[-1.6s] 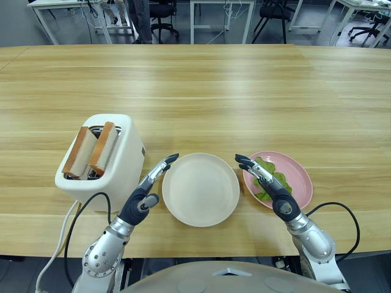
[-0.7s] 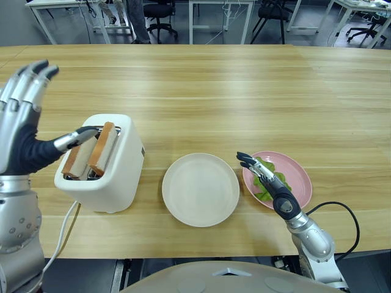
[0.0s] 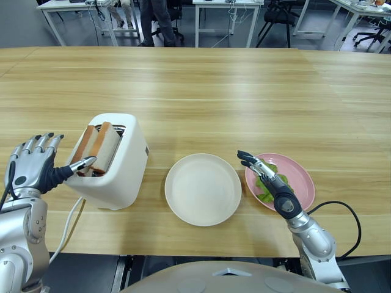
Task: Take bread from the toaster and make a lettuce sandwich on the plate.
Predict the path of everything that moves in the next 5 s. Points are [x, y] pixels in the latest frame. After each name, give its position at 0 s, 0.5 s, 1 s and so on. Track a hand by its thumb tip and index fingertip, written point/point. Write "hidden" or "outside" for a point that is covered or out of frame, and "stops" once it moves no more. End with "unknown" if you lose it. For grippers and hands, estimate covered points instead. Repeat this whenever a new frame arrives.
slice of white bread: [89, 153] [91, 153] [94, 152] [95, 150] [92, 142] [81, 110] [131, 108] [216, 160] [215, 178] [215, 195] [214, 195]
slice of white bread: [107, 150] [109, 150] [112, 149] [114, 149] stops
green lettuce leaf: [272, 181] [274, 182] [276, 182] [278, 183] stops
beige plate: [203, 190] [204, 190] [205, 190] [206, 190] [206, 190] [207, 190] [208, 189] [209, 190] [212, 192] [216, 195] [214, 195]
pink plate: [280, 183] [282, 184] [283, 184] [285, 184] stops
left robot hand: [96, 158]/[63, 136] [98, 155]/[70, 137] [99, 153]/[77, 139] [100, 149]/[82, 138] [94, 138]/[80, 127] [78, 104]/[62, 93] [128, 101]/[116, 86] [217, 148]/[215, 131] [219, 165]/[218, 142] [222, 181]/[220, 154] [219, 187]/[215, 151]
right robot hand: [287, 206]/[238, 152] [287, 207]/[237, 152] [286, 207]/[237, 152] [286, 207]/[237, 153] [286, 206]/[237, 152] [286, 203]/[238, 148] [291, 197]/[247, 136] [290, 198]/[255, 133] [275, 211]/[242, 151] [261, 223]/[229, 170] [282, 172]/[279, 137]

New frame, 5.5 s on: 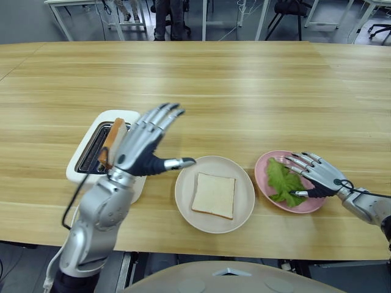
slice of white bread: [114, 146] [114, 146] [114, 146] [114, 145] [117, 143] [116, 140] [112, 130] [135, 119] [191, 131] [222, 188] [218, 192]
green lettuce leaf: [285, 183] [297, 179] [278, 165] [259, 151] [233, 172] [217, 190] [214, 193] stops
pink plate: [291, 182] [300, 176] [300, 176] [301, 176] [301, 177] [300, 177] [300, 177] [302, 178] stops
left robot hand: [195, 161]/[185, 110] [177, 154]/[162, 98] [153, 147]/[128, 97] [128, 141]/[93, 96] [132, 153]/[106, 129] [124, 147]/[105, 131] [112, 133]/[100, 122] [133, 119]/[122, 105] [187, 126]/[181, 109] [218, 178]/[217, 165] [215, 182]/[213, 170]
right robot hand: [290, 193]/[285, 165] [305, 184]/[299, 175] [290, 168]/[285, 159] [276, 151]/[271, 143] [249, 169]/[244, 161] [231, 184]/[225, 176] [224, 191]/[215, 177] [242, 185]/[228, 153] [283, 180]/[250, 131] [275, 267]/[207, 220] [241, 262]/[202, 228]

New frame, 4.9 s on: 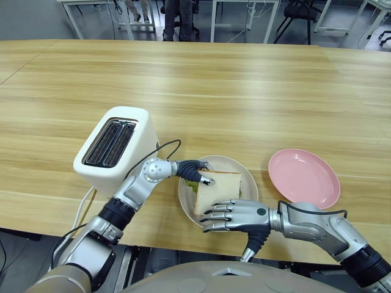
slice of white bread: [218, 195] [218, 193] [218, 192] [214, 190] [208, 184] [208, 181] [211, 182] [209, 174] [206, 157] [204, 145] [203, 133]
slice of white bread: [218, 193] [219, 190] [220, 189] [216, 187] [208, 180] [209, 178] [212, 179] [210, 171] [208, 154] [206, 142] [204, 129]
green lettuce leaf: [214, 192] [214, 190] [214, 188] [211, 187] [204, 180] [204, 178] [206, 179] [205, 172] [202, 155] [201, 143] [200, 130]
beige plate: [218, 193] [218, 192] [218, 191] [214, 189] [207, 183] [208, 181] [211, 182] [208, 173] [205, 157] [204, 144] [203, 131]
pink plate: [304, 179] [303, 178] [303, 178] [298, 177] [295, 174] [301, 177] [304, 180] [301, 179] [297, 176] [296, 175] [295, 173]
left robot hand: [214, 183]/[213, 170] [217, 178]/[215, 168] [217, 175]/[215, 166] [218, 168]/[215, 152] [207, 156]/[203, 126] [187, 164]/[187, 146] [177, 221]/[182, 214] [182, 232]/[187, 225] [186, 201]/[195, 186] [166, 192]/[188, 159] [145, 184]/[180, 132]
right robot hand: [242, 262]/[203, 231] [239, 260]/[201, 216] [240, 254]/[209, 210] [236, 245]/[211, 208] [223, 223]/[205, 192] [232, 184]/[224, 172] [242, 215]/[237, 213] [228, 233]/[223, 230] [228, 202]/[216, 191] [255, 187]/[224, 162] [281, 173]/[232, 133]

